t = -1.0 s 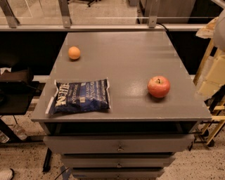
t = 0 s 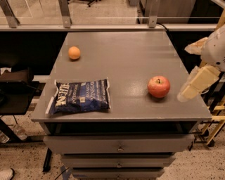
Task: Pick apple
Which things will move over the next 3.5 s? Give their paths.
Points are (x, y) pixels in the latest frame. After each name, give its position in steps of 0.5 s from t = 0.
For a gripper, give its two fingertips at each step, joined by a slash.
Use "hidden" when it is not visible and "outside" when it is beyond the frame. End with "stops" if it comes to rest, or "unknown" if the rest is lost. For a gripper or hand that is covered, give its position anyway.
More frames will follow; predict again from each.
red apple: (159, 87) (159, 87) (159, 87) (159, 87) (159, 87) (160, 81) (161, 76) (162, 72)
robot gripper: (180, 98)/(185, 49) (171, 98)/(179, 55) (165, 99)/(174, 60) (161, 99)/(169, 65) (157, 100)/(164, 70) (157, 94)/(163, 67) (157, 87)/(162, 64) (157, 83)/(162, 62)

